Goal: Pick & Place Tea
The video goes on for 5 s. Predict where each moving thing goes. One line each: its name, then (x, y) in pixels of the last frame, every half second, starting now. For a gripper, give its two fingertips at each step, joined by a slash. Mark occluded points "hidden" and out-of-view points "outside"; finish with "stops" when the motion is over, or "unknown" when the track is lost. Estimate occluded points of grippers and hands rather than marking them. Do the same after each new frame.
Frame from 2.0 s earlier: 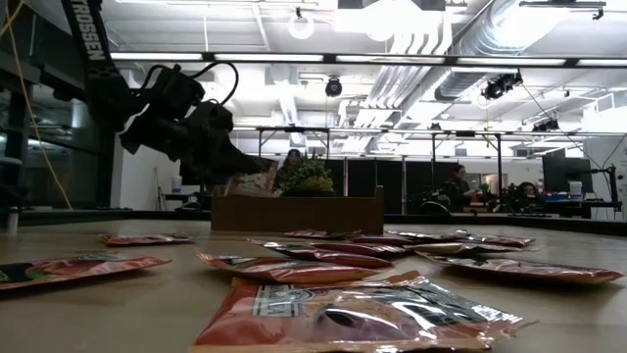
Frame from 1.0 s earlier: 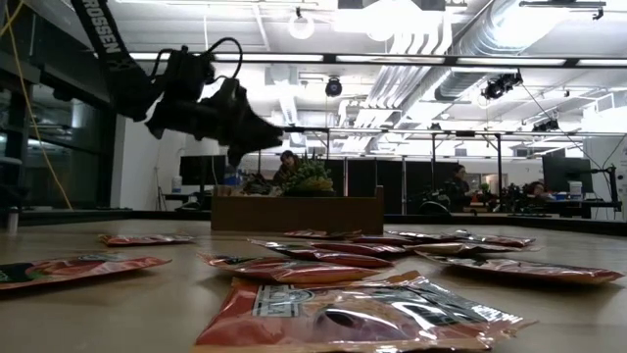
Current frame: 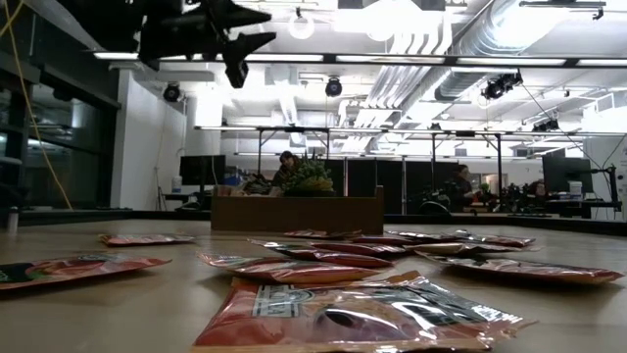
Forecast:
beige tea packet: (466, 249) (466, 249) (466, 249) (466, 249) (466, 249) (466, 249) (466, 249) (467, 249) (469, 250) (475, 250) (480, 251)
red tea packet: (521, 269) (521, 269) (521, 269) (521, 269) (521, 269) (521, 269) (521, 269) (523, 269) (529, 270) (535, 266) (540, 263)
robot's left gripper: (276, 31)/(271, 14) outside (291, 0)/outside (365, 27)/(365, 27) (449, 110)/(450, 110) (428, 170)/(428, 170) (437, 180)/(437, 180) (446, 202)/(446, 202) (447, 236)/(447, 236) (440, 244)/(440, 244) (445, 254)/(445, 254)
robot's right gripper: outside outside outside (484, 66)/(489, 78) (497, 113)/(504, 129) (531, 148)/(543, 167) (546, 166)/(561, 188) (540, 195)/(557, 220) (537, 198)/(555, 224) (538, 197)/(557, 223) (536, 228)/(557, 250)

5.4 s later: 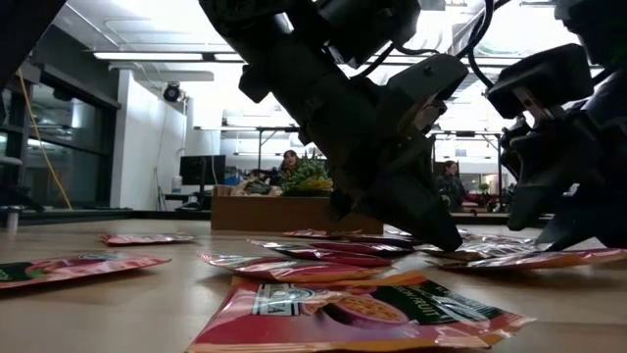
beige tea packet: (484, 251) (485, 244) (487, 238) (481, 213) (449, 116) (419, 36) (396, 26) (374, 16) (363, 13) (356, 13) (352, 13)
red tea packet: (545, 260) (543, 262) (541, 265) (536, 267) (523, 266) (512, 265) stops
robot's left gripper: (445, 254)/(445, 254) (446, 254)/(446, 254) (441, 246)/(441, 246) (397, 149)/(398, 149) (347, 94)/(347, 94) (330, 56)/(330, 56) outside (339, 7)/outside (347, 7)/outside (354, 0)/outside (353, 3)/outside
robot's right gripper: (517, 248)/(539, 271) (519, 256)/(527, 264) (531, 257)/(531, 257) (536, 212)/(536, 212) (475, 83)/(475, 83) (445, 22)/(445, 22) (428, 21)/(428, 21) outside outside outside outside

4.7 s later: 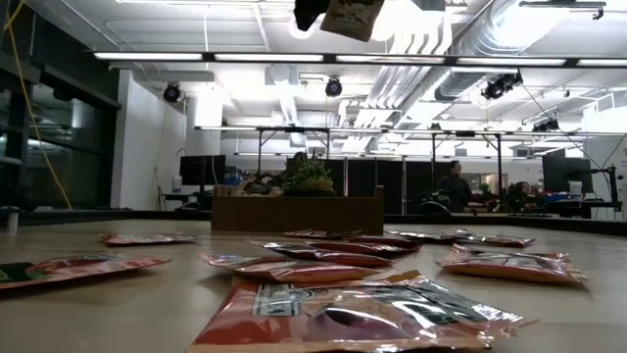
beige tea packet: (353, 13) (352, 13) (351, 12) (350, 23) (340, 32) (295, 37) (273, 88) (252, 139) (255, 175) (255, 185) (253, 191)
robot's left gripper: (353, 2)/outside outside outside outside (341, 12)/(341, 12) (292, 22)/(292, 22) (265, 68)/(265, 68) (250, 123)/(250, 123) (256, 157)/(256, 157) (257, 170)/(257, 170) (250, 178)/(250, 178)

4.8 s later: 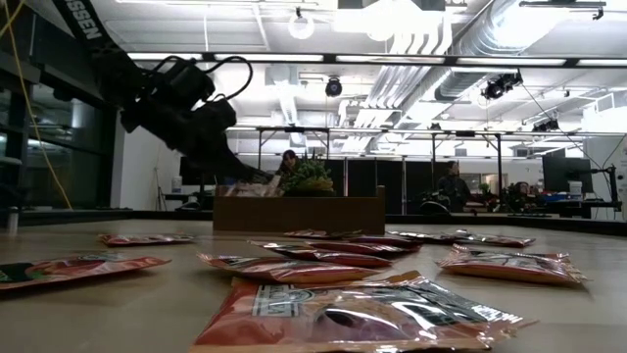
robot's left gripper: (253, 175)/(253, 175) (256, 170)/(255, 168) (275, 137)/(274, 127) (252, 89)/(251, 77) (212, 63)/(212, 62) (200, 46)/(200, 46) (236, 37)/(236, 37) (340, 18)/(340, 18) (506, 26)/(506, 26) (516, 188)/(516, 188) (495, 213)/(495, 213)
robot's right gripper: outside outside outside outside outside outside (464, 4)/(456, 27) (477, 74)/(480, 96) (489, 102)/(489, 126) (497, 103)/(490, 125) (505, 99)/(499, 122)

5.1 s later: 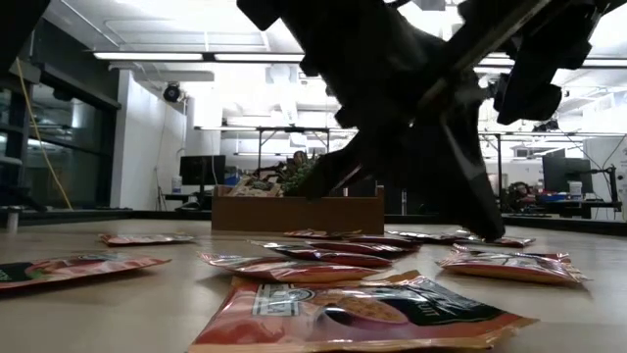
red tea packet: (512, 265) (516, 266) (514, 265) (531, 266) (536, 267) (546, 262) (556, 261) (549, 257) (539, 245) (563, 234) (485, 110)
robot's left gripper: (492, 226)/(492, 226) (500, 277)/(500, 277) (482, 293)/(482, 293) (489, 344)/(489, 344) (489, 344)/(489, 344) (494, 344)/(494, 344) (507, 343)/(507, 343) (513, 307)/(524, 305) (416, 238)/(464, 219) (301, 110)/(325, 96) (258, 47)/(274, 32)
robot's right gripper: (509, 98)/(502, 122) (511, 94)/(509, 118) (536, 154)/(543, 179) (573, 222)/(583, 242) (563, 227)/(575, 248) (556, 267)/(572, 299) (573, 278)/(574, 280) (584, 273)/(584, 273) (583, 271)/(583, 271) (589, 228)/(589, 228) (497, 65)/(497, 65)

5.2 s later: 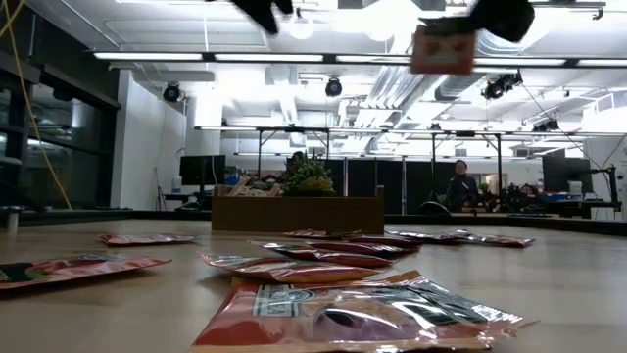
red tea packet: (443, 50) (387, 53) (330, 56) (315, 111) (300, 166) (302, 188) (307, 203) stops
robot's left gripper: (275, 35)/(287, 17) outside (273, 16)/outside (242, 67)/(236, 46) (237, 74)/(230, 53) (236, 74)/(230, 53) (236, 74)/(230, 53) (236, 74)/(230, 53) (219, 102)/(217, 82) (168, 147)/(170, 132) (143, 177)/(143, 172)
robot's right gripper: (462, 32)/(462, 32) (397, 16)/(397, 16) (345, 45)/(345, 45) (320, 102)/(320, 102) (307, 153)/(307, 153) (311, 168)/(311, 168) (321, 186)/(321, 186) (319, 182)/(319, 183) (319, 147)/(325, 153) (305, 94)/(312, 107) (274, 79)/(283, 95)

